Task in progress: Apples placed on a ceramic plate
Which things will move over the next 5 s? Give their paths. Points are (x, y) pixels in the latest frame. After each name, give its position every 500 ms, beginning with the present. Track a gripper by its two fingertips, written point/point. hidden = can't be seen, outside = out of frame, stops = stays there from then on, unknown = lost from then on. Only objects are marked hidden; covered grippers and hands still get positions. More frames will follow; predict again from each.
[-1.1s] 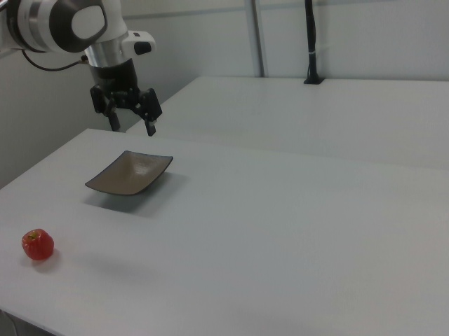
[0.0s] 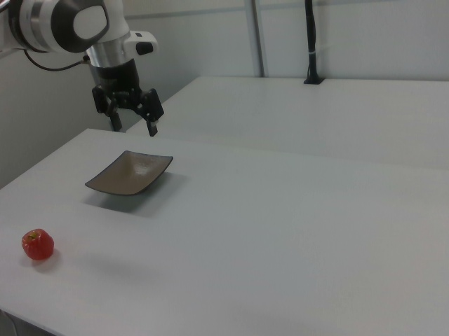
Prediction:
gripper: (153, 135)/(121, 130) (153, 135)/(121, 130) (136, 113)/(102, 111) (80, 113)/(44, 114) (43, 137)/(5, 141) (31, 181)/outside (31, 215)/outside (38, 231)/(5, 239) (48, 236)/(15, 245) (55, 242)/(24, 253) (54, 246)/(29, 255)

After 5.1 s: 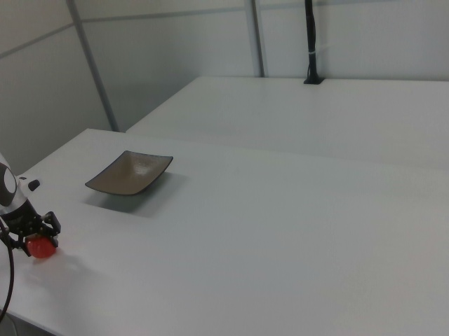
red apple: (41, 243) (62, 200) (84, 158) (99, 148) (113, 148) (123, 158) (127, 166) stops
gripper: (54, 245)/(30, 254) (67, 209)/(43, 215) (93, 161)/(69, 163) (125, 150)/(103, 150) (136, 148)/(115, 148) (134, 165)/(115, 165) (141, 175)/(122, 176) (143, 174)/(119, 175) (137, 154)/(112, 155) (120, 109)/(92, 108) (122, 103)/(94, 97)

